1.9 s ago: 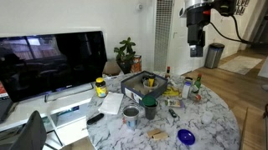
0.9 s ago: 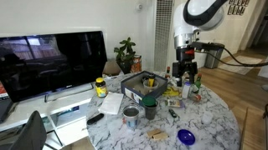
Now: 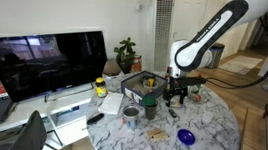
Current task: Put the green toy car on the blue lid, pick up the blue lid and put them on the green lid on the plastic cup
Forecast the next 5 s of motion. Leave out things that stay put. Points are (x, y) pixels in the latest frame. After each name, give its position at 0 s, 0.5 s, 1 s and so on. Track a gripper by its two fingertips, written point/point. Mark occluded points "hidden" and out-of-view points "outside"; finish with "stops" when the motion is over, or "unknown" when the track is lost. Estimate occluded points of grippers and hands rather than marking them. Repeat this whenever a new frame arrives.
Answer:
green toy car: (173, 113) (173, 113) (172, 113) (172, 113) (172, 113) (170, 114) (180, 123) (190, 132) (192, 133) (192, 134) (190, 134)
gripper: (181, 104)/(169, 107) (181, 104)/(169, 107) (180, 110)/(168, 113) (179, 112)/(168, 114) (175, 114)/(170, 114) (172, 114)/(169, 115) (179, 125)/(175, 126) (193, 131)/(189, 133) (195, 133)/(191, 134) (196, 133)/(191, 134) (194, 133)/(189, 134)

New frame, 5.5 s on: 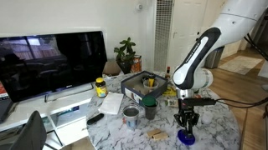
green toy car: (187, 135) (188, 137) (189, 139) (189, 139) (189, 139) (189, 139) (189, 139) (191, 137) (182, 128) (180, 123) (179, 122)
blue lid: (186, 137) (186, 137) (186, 137) (186, 137) (186, 137) (186, 137) (187, 137) (188, 135) (184, 129) (183, 127) (183, 126)
gripper: (191, 133)/(186, 134) (193, 136)/(186, 137) (195, 129)/(181, 131) (196, 124)/(184, 128) (195, 123)/(183, 127) (196, 124)/(184, 129) (196, 126)/(185, 131) (194, 127)/(186, 131) (192, 128)/(191, 129) stops

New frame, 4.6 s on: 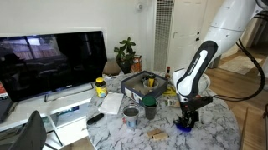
gripper: (192, 129)/(192, 129) (192, 128)/(192, 128) (193, 125)/(193, 125) (195, 123)/(191, 126) (196, 123)/(188, 129) (194, 126)/(187, 129) (191, 126)/(189, 127) (190, 126)/(190, 126) (189, 125)/(188, 125) (187, 124)/(187, 124) (188, 123)/(187, 123)

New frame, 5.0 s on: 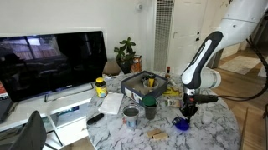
green toy car: (177, 121) (178, 117) (176, 109) (174, 102) (171, 99) (162, 93) (155, 91) (150, 93) (147, 95) (145, 95) (145, 96)
blue lid: (182, 124) (183, 120) (181, 112) (179, 106) (176, 103) (167, 97) (160, 95) (154, 97) (151, 98) stops
gripper: (188, 123)/(187, 123) (190, 119)/(190, 119) (189, 112)/(189, 112) (187, 106)/(187, 106) (184, 103)/(184, 103) (175, 96)/(174, 96) (167, 94)/(167, 94) (162, 96)/(162, 96) (159, 97)/(159, 97) (157, 97)/(157, 97) (157, 98)/(157, 98)

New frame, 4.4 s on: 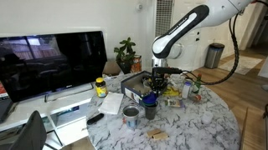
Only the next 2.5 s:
gripper: (157, 97)/(157, 97) (157, 98)/(157, 98) (157, 98)/(157, 98) (161, 96)/(153, 97) (165, 88)/(152, 89) (171, 79)/(159, 79)

